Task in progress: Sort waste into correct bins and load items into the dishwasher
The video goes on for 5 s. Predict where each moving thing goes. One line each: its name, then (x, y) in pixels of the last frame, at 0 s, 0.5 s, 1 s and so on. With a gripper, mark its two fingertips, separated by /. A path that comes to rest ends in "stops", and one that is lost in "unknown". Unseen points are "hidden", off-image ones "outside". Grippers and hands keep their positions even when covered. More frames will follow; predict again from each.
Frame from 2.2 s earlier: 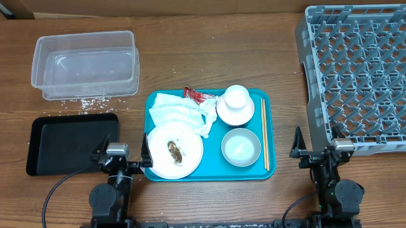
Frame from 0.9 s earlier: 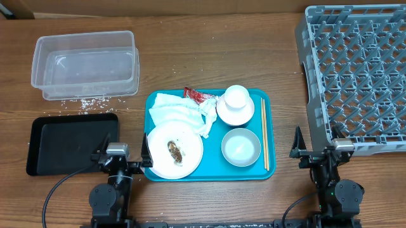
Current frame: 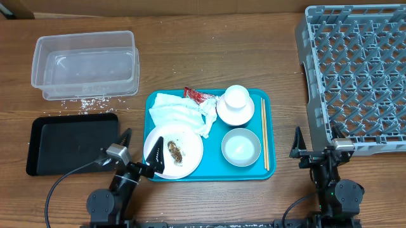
large white napkin: (176, 112) (176, 112) (176, 112) (176, 112) (176, 112) (176, 112) (168, 104) (155, 90) (141, 76) (122, 71) (99, 72)
robot's left gripper: (131, 129)/(161, 137) (140, 132)/(165, 138) (153, 94)/(177, 96) (158, 100)/(190, 98) (167, 102)/(187, 96) (171, 116)/(184, 106) (172, 109)/(175, 107) (171, 105)/(171, 105) (147, 72)/(147, 72) (79, 46)/(79, 45) (87, 56)/(98, 40)

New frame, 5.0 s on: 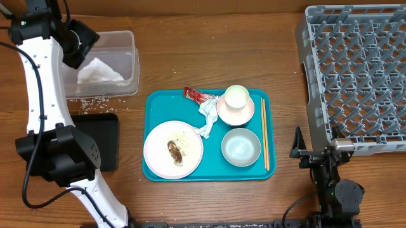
small twisted white napkin: (207, 117) (207, 117) (207, 117) (207, 117) (207, 118) (207, 118) (206, 118) (192, 99) (136, 68) (79, 64) (75, 77)
robot's left gripper: (87, 56)/(98, 40) (120, 57)/(127, 48) (105, 80)/(105, 80) (122, 84)/(132, 78) (183, 104)/(208, 105) (194, 118)/(211, 121) (200, 126)/(203, 127) (200, 102)/(200, 102) (118, 55)/(118, 55) (71, 70)/(82, 44) (126, 64)/(145, 46)

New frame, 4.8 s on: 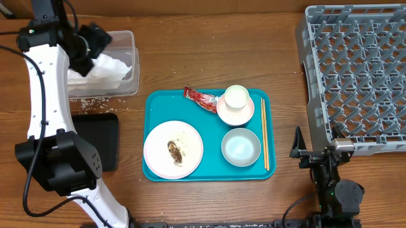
red wrapper: (200, 99) (201, 100) (201, 102) (200, 99) (152, 48) (98, 49) (101, 61) stops
robot's left gripper: (98, 63)/(114, 41) (176, 79)/(198, 71) (188, 103)/(204, 94) (195, 104)/(195, 104) (134, 38)/(134, 38) (70, 54)/(80, 37) (104, 51)/(116, 35) (159, 75)/(180, 66) (201, 125)/(221, 125) (195, 146)/(209, 144) (197, 149)/(208, 148)

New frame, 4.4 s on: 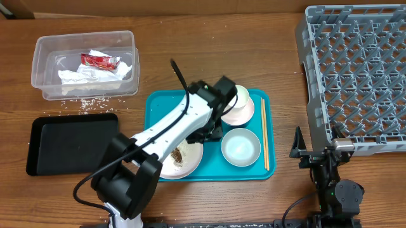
large white plate: (173, 150) (173, 150) (173, 150) (172, 147) (170, 139) (161, 131) (124, 124) (94, 118) (91, 117) (90, 117) (85, 114)
brown food scrap: (175, 152) (175, 152) (175, 152) (175, 152) hidden hidden hidden (89, 136) (87, 137) (86, 148) (82, 149)
robot's left gripper: (195, 141)/(209, 139) (198, 149)/(209, 148) (198, 148)/(208, 148) (202, 148)/(202, 148) (197, 143)/(198, 143) (192, 125)/(193, 125) (141, 97)/(141, 97) (114, 95)/(114, 95) (101, 91)/(101, 90) (89, 91)/(89, 91) (73, 91)/(73, 91)

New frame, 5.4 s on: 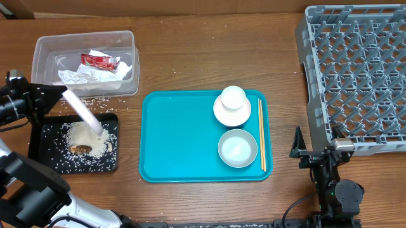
large white plate: (81, 110) (80, 112) (133, 109) (167, 121) (177, 132) stops
robot's left gripper: (65, 88)/(65, 88) (65, 91)/(65, 91) (139, 89)/(139, 89) (195, 115)/(195, 115) (203, 127)/(205, 127) (187, 120)/(209, 117) (83, 84)/(111, 59) (60, 96)/(84, 67) stops
robot's right gripper: (298, 128)/(333, 127) (298, 128)/(333, 127) (298, 128)/(333, 127) (298, 128)/(333, 127) (298, 128)/(333, 127) (298, 128)/(333, 127) (298, 128)/(333, 127) (275, 144)/(297, 125) (290, 136)/(309, 119) (229, 128)/(259, 120) (209, 153)/(236, 145)

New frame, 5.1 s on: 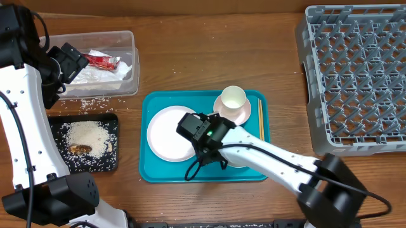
robot's right gripper: (208, 155)/(232, 148) (210, 155)/(224, 151) (221, 151)/(221, 151) (268, 70)/(268, 70) outside outside outside outside outside outside (340, 52)/(352, 63)

